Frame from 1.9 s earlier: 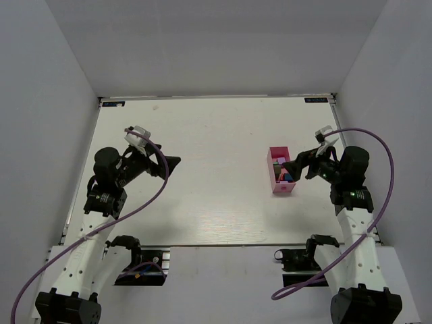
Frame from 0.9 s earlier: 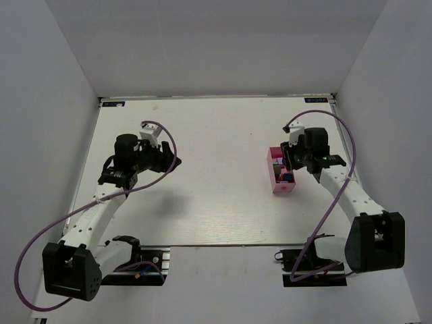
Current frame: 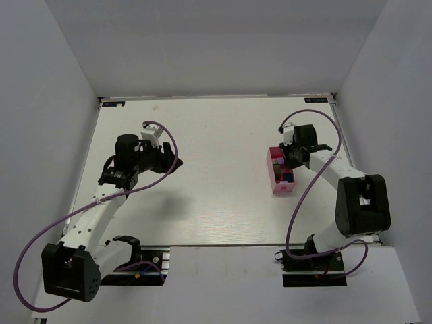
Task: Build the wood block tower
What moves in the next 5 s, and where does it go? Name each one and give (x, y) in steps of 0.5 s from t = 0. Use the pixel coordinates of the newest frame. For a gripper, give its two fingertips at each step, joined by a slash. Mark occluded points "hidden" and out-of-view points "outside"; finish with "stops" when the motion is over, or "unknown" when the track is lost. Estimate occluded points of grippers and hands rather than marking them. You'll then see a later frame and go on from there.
pink box: (281, 169) (283, 170) (274, 161) (270, 162) (267, 163) (265, 165) (264, 167) stops
green rectangular block: (276, 166) (277, 167) (269, 160) hidden hidden hidden hidden hidden hidden hidden hidden
dark olive cube: (277, 169) (279, 171) (272, 165) hidden hidden hidden hidden hidden (261, 174) stops
dark blue cube: (288, 178) (290, 175) hidden hidden hidden hidden hidden hidden (267, 179) stops
small purple roof-shaped block: (283, 182) (288, 184) (282, 177) (279, 178) (275, 178) (273, 179) (272, 182) hidden (272, 182) stops
robot's right gripper: (286, 164)/(290, 162) (289, 161)/(289, 161) (281, 148)/(281, 148) (267, 147)/(267, 147) (256, 153)/(256, 153) (262, 157)/(262, 154) (259, 165)/(263, 157) (255, 172)/(263, 155) (250, 168)/(263, 150) (256, 170)/(268, 154) (260, 173)/(271, 158)

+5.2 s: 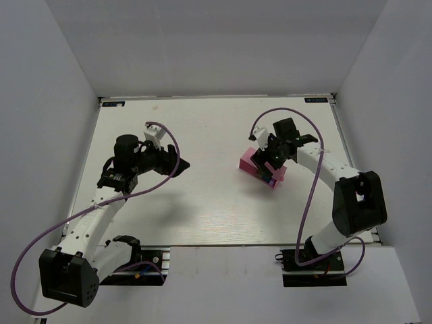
pink box: (263, 168) (263, 168) (263, 168) (263, 168) (263, 168) (263, 164) (264, 159) (261, 150) (262, 146) (259, 150) (271, 142)
dark blue cube: (267, 179) (267, 179) (267, 179) (267, 179) (266, 178) (267, 175) (268, 171) (249, 186) (246, 188) stops
small purple roof-shaped block: (272, 182) (272, 182) (272, 182) (272, 182) (272, 182) (272, 178) (273, 174) (264, 189) stops
robot's right gripper: (261, 173)/(272, 159) (261, 176)/(272, 162) (262, 175)/(272, 162) (259, 174)/(270, 160) (258, 171)/(267, 158) (259, 169)/(268, 157) (260, 162)/(271, 148) (257, 161)/(267, 146) (255, 152)/(266, 137) (252, 164)/(258, 149) (263, 146)/(276, 133)

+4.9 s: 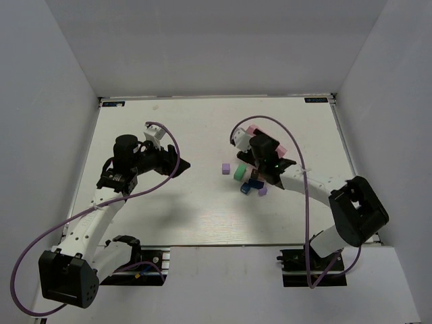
pink box: (265, 144) (288, 139) (295, 153) (297, 159) (297, 160) (299, 159) (303, 157) (307, 158) stops
robot's left gripper: (176, 157)/(190, 164) (177, 155)/(190, 163) (177, 156)/(191, 164) (178, 156)/(191, 164) (178, 156)/(191, 164) (178, 156)/(191, 164) (178, 156)/(191, 164) (178, 156)/(191, 164) (197, 157)/(206, 163) (217, 159)/(229, 165) (219, 164)/(232, 168)
robot's right gripper: (258, 152)/(269, 138) (287, 143)/(304, 136) (297, 151)/(310, 150) (295, 154)/(304, 156) (296, 155)/(303, 158) (298, 154)/(308, 156) (300, 155)/(311, 156) (312, 142)/(329, 139) (302, 141)/(303, 140) (270, 158)/(277, 153) (274, 153)/(282, 149)

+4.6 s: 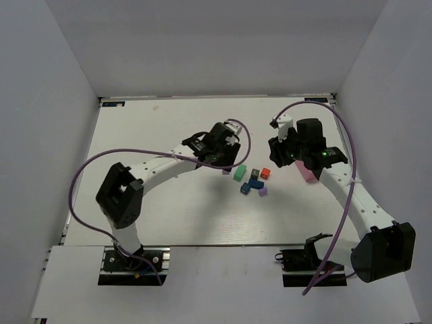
light purple cube: (226, 169) (226, 169) (226, 169) (226, 169) hidden hidden hidden hidden hidden hidden (214, 167)
robot's left gripper: (218, 160)/(230, 165) (220, 165)/(233, 169) (222, 168)/(232, 170) (219, 169)/(226, 171) (212, 162)/(217, 168) (217, 165)/(218, 172) (220, 158)/(220, 165) (216, 163)/(215, 170) (213, 163)/(213, 170) (212, 151)/(213, 171) (211, 136)/(224, 153)

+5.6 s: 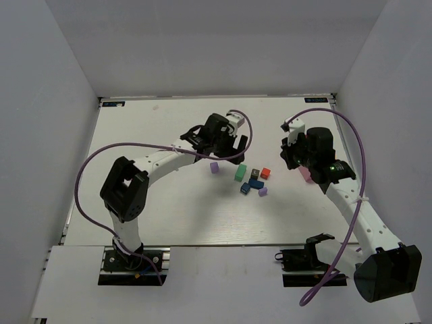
robot's left gripper: (226, 150)/(243, 159) (230, 150)/(246, 159) (231, 141)/(247, 151) (236, 166)/(248, 172) (237, 169)/(249, 175) (235, 169)/(246, 175) (238, 168)/(247, 173) (238, 168)/(248, 173) (236, 167)/(246, 172) stops

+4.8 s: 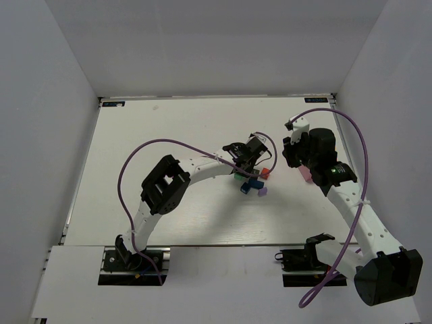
green rectangular block: (240, 172) (237, 173) hidden hidden hidden (199, 169) (203, 168) stops
robot's left gripper: (238, 168)/(244, 172) (235, 169)/(241, 172) (220, 158)/(226, 163) (197, 156)/(202, 161) (194, 157)/(198, 163) (197, 165)/(199, 172) (202, 164)/(203, 171) stops

